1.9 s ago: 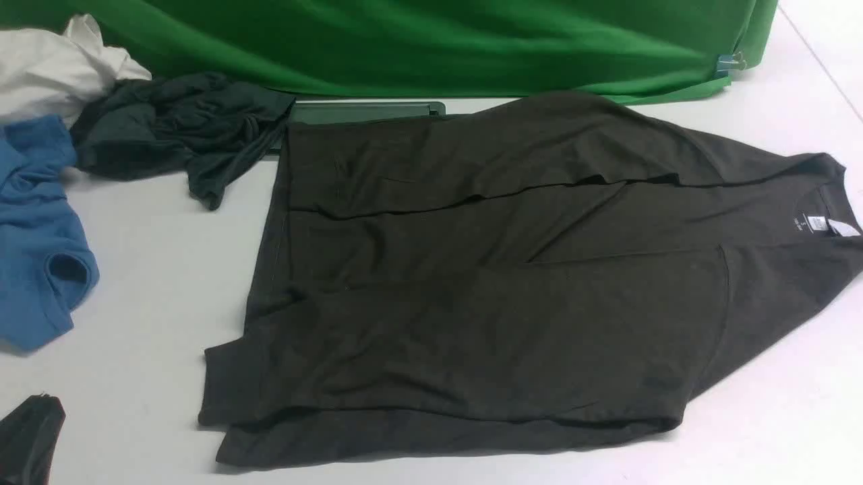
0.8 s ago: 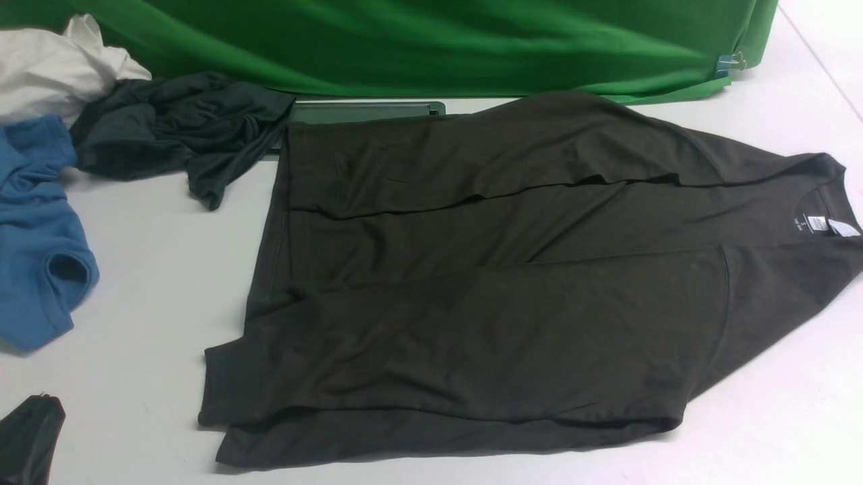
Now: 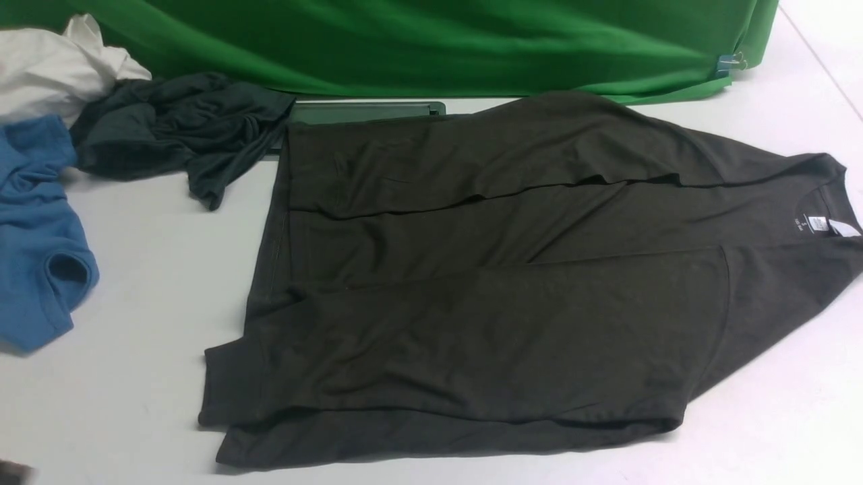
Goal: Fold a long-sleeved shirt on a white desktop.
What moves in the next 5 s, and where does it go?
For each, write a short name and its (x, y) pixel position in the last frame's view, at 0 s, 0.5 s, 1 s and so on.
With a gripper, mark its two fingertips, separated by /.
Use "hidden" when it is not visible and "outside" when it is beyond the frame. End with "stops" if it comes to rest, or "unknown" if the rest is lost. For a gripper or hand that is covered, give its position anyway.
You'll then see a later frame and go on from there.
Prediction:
robot's left gripper: outside outside outside (138, 337)/(148, 334) (184, 355)/(236, 344) (215, 360)/(219, 359) (218, 195)/(222, 195) (231, 230)/(236, 229) (240, 153)/(279, 142) (287, 196)/(323, 183) (309, 186)/(323, 182)
robot's right gripper: outside outside outside (837, 177)/outside (747, 248)/(778, 238) (751, 261)/(782, 251) (751, 261)/(782, 252) (736, 199)/(766, 188) (738, 185)/(769, 172) (760, 145)/(793, 133) (761, 147)/(793, 135)

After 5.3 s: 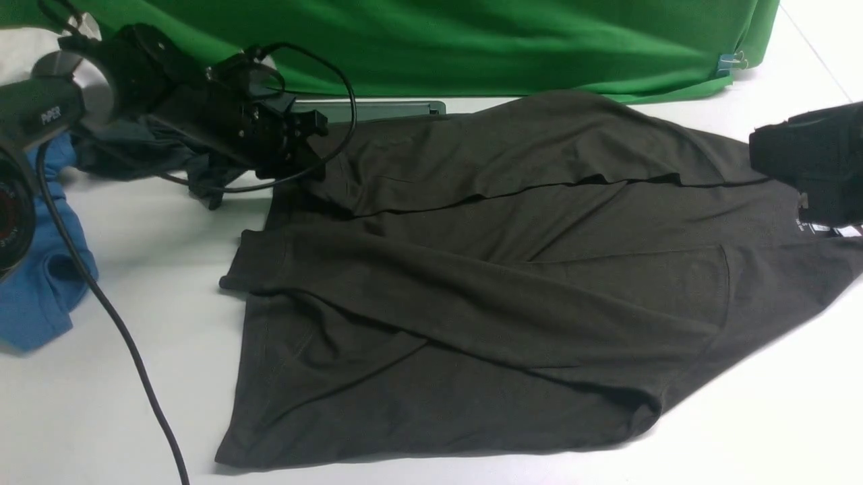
dark long-sleeved shirt: (508, 276) (508, 278) (508, 279) (508, 279) (508, 279) (508, 280) (509, 280) (510, 279) (511, 279) (511, 279) (508, 304)
robot's left gripper: (318, 173)/(321, 172) (281, 146)/(285, 145) (294, 213)/(298, 213) (285, 209)/(289, 208) (201, 283)/(244, 283) (196, 443)/(265, 431) (257, 434)/(282, 430) (235, 408)/(238, 407) (232, 405)/(235, 405) (228, 408)/(231, 408) (185, 471)/(188, 471)
robot's right gripper: (761, 147)/(793, 135) (762, 158)/(795, 146) (763, 163)/(795, 152) (764, 166)/(796, 154) (765, 174)/(797, 161) (736, 203)/(766, 190) (709, 335)/(729, 306) (698, 426)/(699, 376) (681, 450)/(673, 396) (669, 422)/(669, 418) (741, 432)/(741, 428)

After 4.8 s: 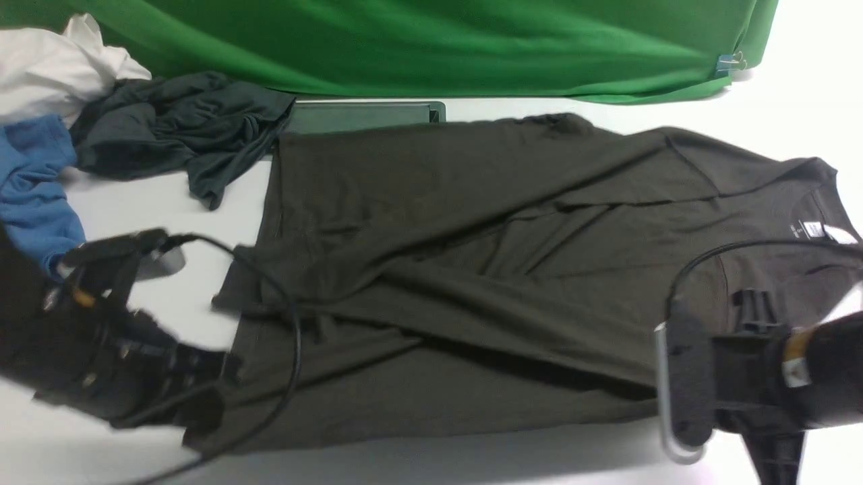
dark long-sleeved shirt: (510, 282) (506, 337) (506, 337) (506, 337) (505, 322) (506, 283) (511, 251) (516, 233) (520, 216) (517, 216) (513, 217)
robot's left gripper: (209, 414)/(212, 414) (171, 454)/(174, 454) (177, 442)/(180, 441) (176, 443)/(180, 442) (176, 443)/(180, 443) (181, 333)/(185, 333) (244, 182)/(247, 182) (251, 161)/(253, 161) (236, 157)/(266, 151) (155, 233)/(229, 206) (218, 275)/(264, 227)
robot's right gripper: (702, 407)/(701, 404) (768, 441)/(768, 437) (710, 481)/(701, 437) outside/(647, 484) outside (646, 258)/(646, 252) (614, 152)/(615, 147) (574, 122)/(576, 118) (554, 113)/(597, 79) outside (670, 137)/(732, 131)

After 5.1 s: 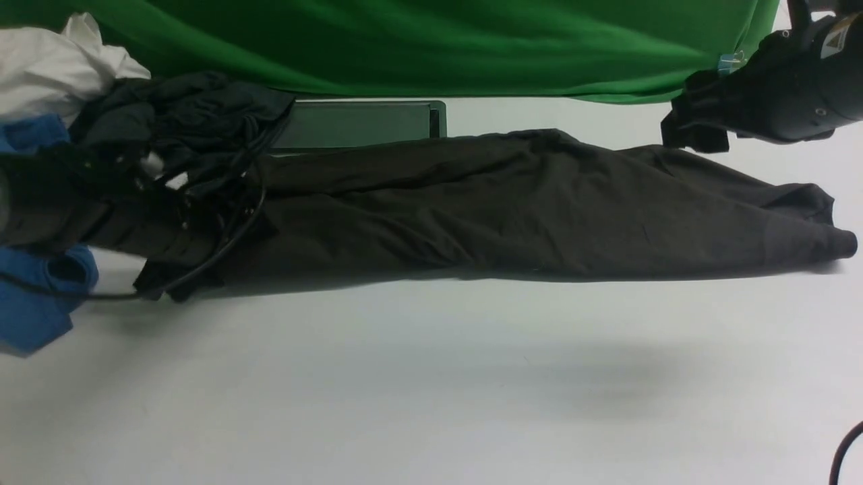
dark long-sleeved shirt: (512, 217) (508, 219) (504, 222) (499, 224) (495, 227) (490, 230) (486, 232) (481, 235) (477, 237) (473, 240) (468, 242)
robot's left gripper: (225, 277)/(271, 230) (222, 255)/(228, 250) (48, 193)/(55, 187) (492, 1)/outside (688, 233)/(732, 229) (425, 117)/(495, 122) (375, 290)/(438, 287) (404, 280)/(443, 279) (363, 308)/(368, 306) (332, 306)/(337, 304) (332, 305)/(337, 304)
robot's right gripper: (669, 135)/(731, 128) (732, 104)/(746, 103) (840, 52)/(843, 52) (857, 26)/(860, 26) (852, 45)/(860, 45) outside (683, 180)/(719, 160) (568, 193)/(598, 172) (468, 239)/(502, 216) (393, 308)/(414, 260) (435, 239)/(437, 236)

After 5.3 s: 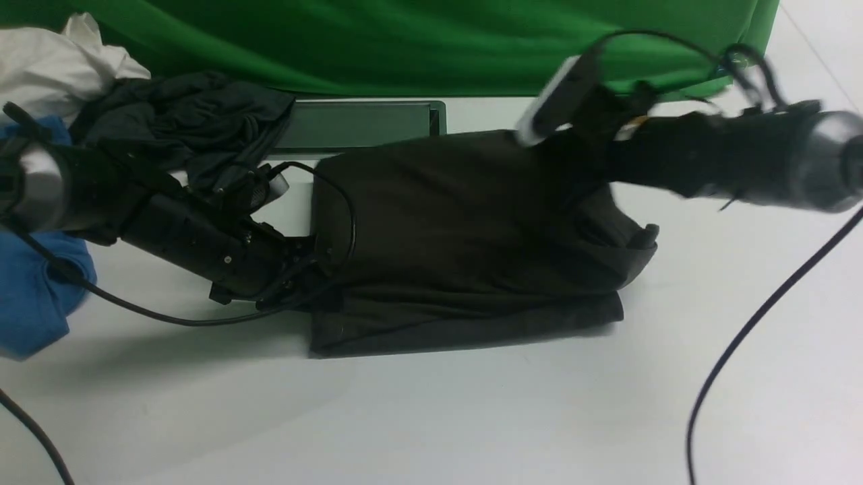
robot's left gripper: (331, 305)/(336, 303) (331, 303)/(336, 302) (229, 295)/(273, 286) (181, 201)/(244, 200) (131, 287)/(134, 288) (78, 296)/(81, 297) outside (42, 422)/(45, 422) stops
robot's right gripper: (549, 151)/(551, 148) (615, 115)/(651, 90) (736, 37)/(740, 36) outside outside outside outside outside outside outside outside

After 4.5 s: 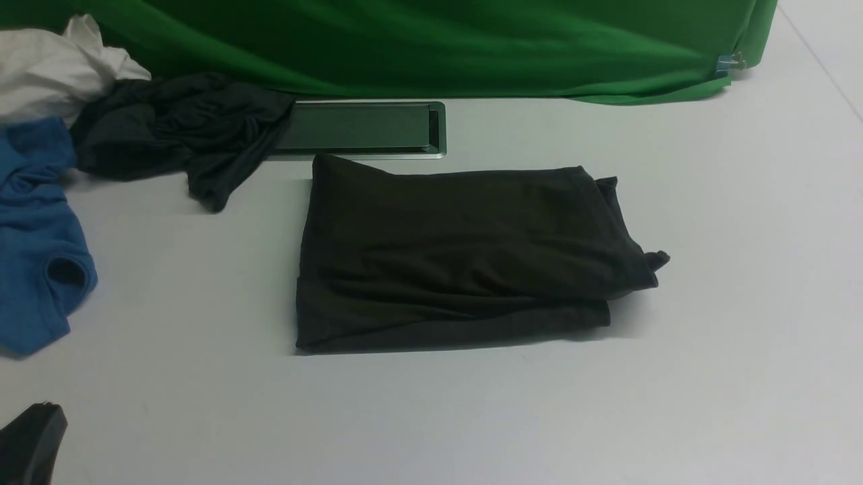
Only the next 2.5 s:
robot's left gripper: (44, 421)/(47, 421) (44, 421)/(47, 421) (44, 421)/(47, 421) (44, 421)/(47, 421) (43, 421)/(46, 421) (25, 412)/(28, 412)

